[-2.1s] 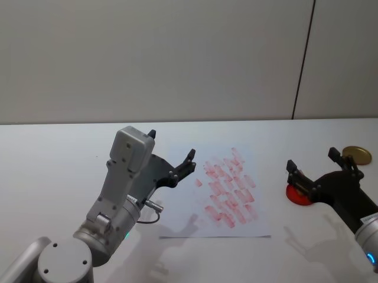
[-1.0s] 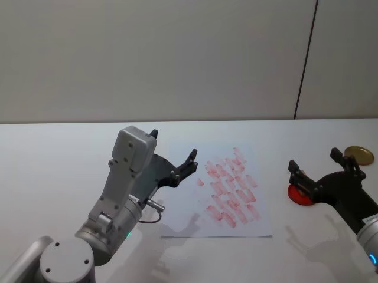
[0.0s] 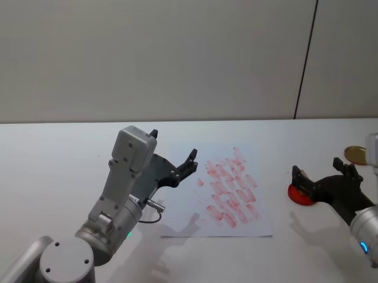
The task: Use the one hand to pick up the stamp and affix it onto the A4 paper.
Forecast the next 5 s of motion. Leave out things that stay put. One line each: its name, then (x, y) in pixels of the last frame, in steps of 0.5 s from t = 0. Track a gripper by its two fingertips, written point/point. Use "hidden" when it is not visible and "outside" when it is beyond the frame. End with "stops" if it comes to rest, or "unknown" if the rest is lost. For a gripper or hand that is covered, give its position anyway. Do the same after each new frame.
wooden stamp: (301, 183) (301, 183) (301, 183) (302, 183) (303, 183) (304, 181) (304, 176) (304, 172) (299, 138) (275, 140) (249, 157)
robot's right gripper: (293, 171)/(331, 162) (294, 174)/(331, 168) (291, 180)/(326, 174) (292, 179)/(314, 174) (298, 179)/(306, 177) (299, 182)/(307, 181) (298, 185)/(306, 184) (297, 170)/(305, 168) (292, 136)/(301, 133) (267, 139)/(276, 136) (242, 157)/(250, 154)

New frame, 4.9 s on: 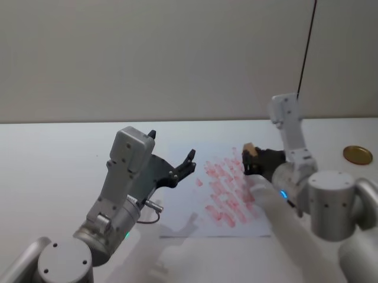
wooden stamp: (251, 155) (240, 163) (237, 163) (235, 164) (232, 164) (233, 152) (245, 128) (268, 130) (280, 147) (293, 165) (298, 174)
white paper with red marks: (214, 188) (213, 187) (211, 185) (208, 185) (205, 185) stops
robot's right gripper: (245, 154)/(253, 152) (234, 162)/(241, 160) (231, 161)/(238, 160) (227, 168)/(234, 166) (224, 170)/(231, 168) (224, 151)/(232, 149) (235, 122)/(243, 120) (266, 133)/(275, 131) (292, 162)/(300, 161) (291, 171)/(299, 170) (292, 176)/(301, 176)

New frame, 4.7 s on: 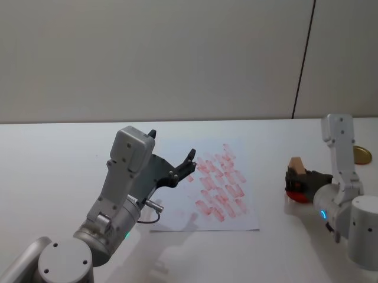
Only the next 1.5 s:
wooden stamp: (297, 171) (299, 175) (300, 179) (302, 182)
robot's right gripper: (290, 172)/(298, 172) (293, 178)/(305, 177) (287, 174)/(315, 173) (289, 158)/(327, 154)

